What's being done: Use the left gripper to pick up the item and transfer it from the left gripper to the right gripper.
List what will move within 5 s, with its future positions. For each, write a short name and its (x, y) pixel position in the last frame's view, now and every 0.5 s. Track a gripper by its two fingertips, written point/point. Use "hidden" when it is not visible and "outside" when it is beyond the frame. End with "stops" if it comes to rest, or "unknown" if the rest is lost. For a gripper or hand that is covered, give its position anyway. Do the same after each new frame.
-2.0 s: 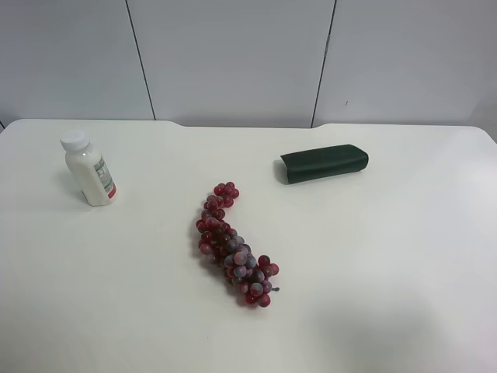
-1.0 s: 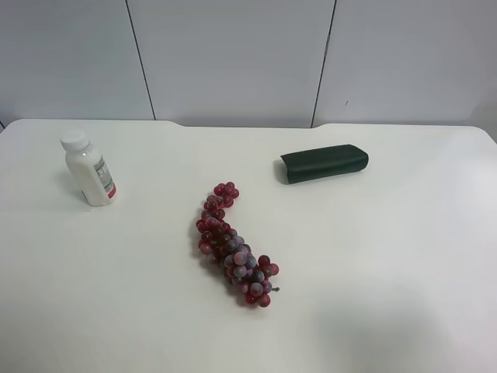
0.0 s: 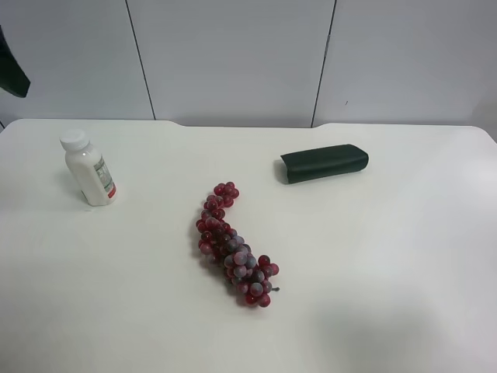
white plastic bottle: (90, 170) (90, 170) (90, 170) (90, 170) (91, 170) (95, 169) (99, 158) (136, 140) (195, 144) (219, 138) (230, 131)
left gripper: (0, 106)/(25, 96) (7, 112)/(82, 104) (38, 139)/(104, 131) (54, 157)/(115, 151) (63, 169)/(118, 165) (71, 167)/(108, 163) (74, 155)/(111, 150) (111, 140)/(145, 126) (169, 144)/(204, 126) (191, 139)/(226, 117) (200, 134)/(234, 107)

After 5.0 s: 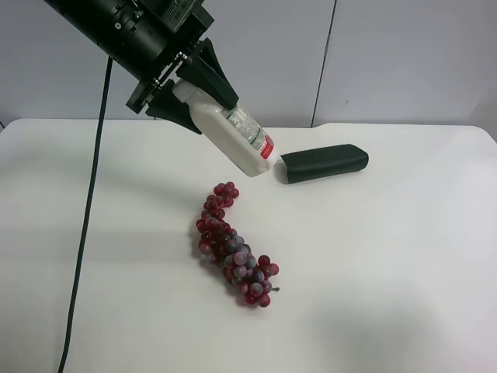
right gripper: outside outside (311, 152)/(335, 127) (277, 154)/(300, 126) (243, 157)/(265, 128) (228, 166)/(248, 135) (217, 173)/(238, 140) (212, 172)/(234, 138) (204, 165)/(227, 132) (206, 159)/(227, 130) (215, 149)/(227, 131)

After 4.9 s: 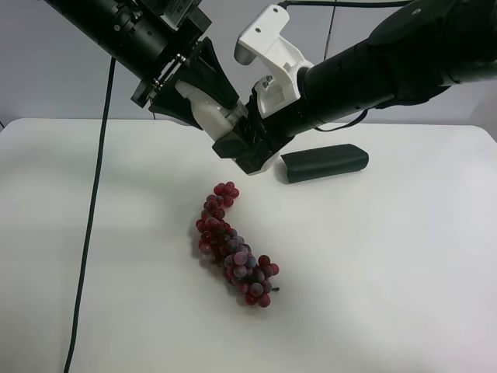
white plastic bottle: (231, 130) (231, 128) (231, 127) (231, 127) (231, 127) (232, 127) (232, 127) (235, 115) (288, 132) (357, 166) (408, 203)
left gripper: (202, 129)/(235, 106) (199, 131)/(243, 96) (187, 125)/(232, 84) (143, 90)/(182, 45) (108, 59)/(145, 10) outside outside outside outside outside outside
right gripper: (214, 148)/(227, 131) (215, 150)/(228, 132) (216, 152)/(228, 133) (216, 152)/(228, 133) (216, 152)/(228, 133) (216, 151)/(228, 133) (215, 151)/(228, 132) (214, 139)/(228, 122) (262, 145)/(275, 129) (332, 180)/(342, 159) (382, 215)/(379, 195)

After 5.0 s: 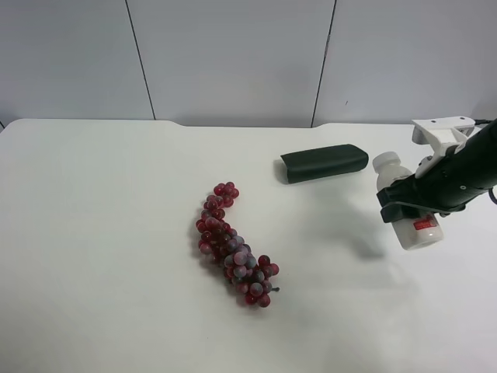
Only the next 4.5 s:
white plastic bottle: (408, 203) (404, 213) (400, 226) (395, 240) stops
right gripper: (382, 215)/(379, 195) (379, 224)/(375, 204) (373, 229)/(373, 203) (368, 226)/(375, 191) (424, 202)/(435, 172) outside outside outside outside outside

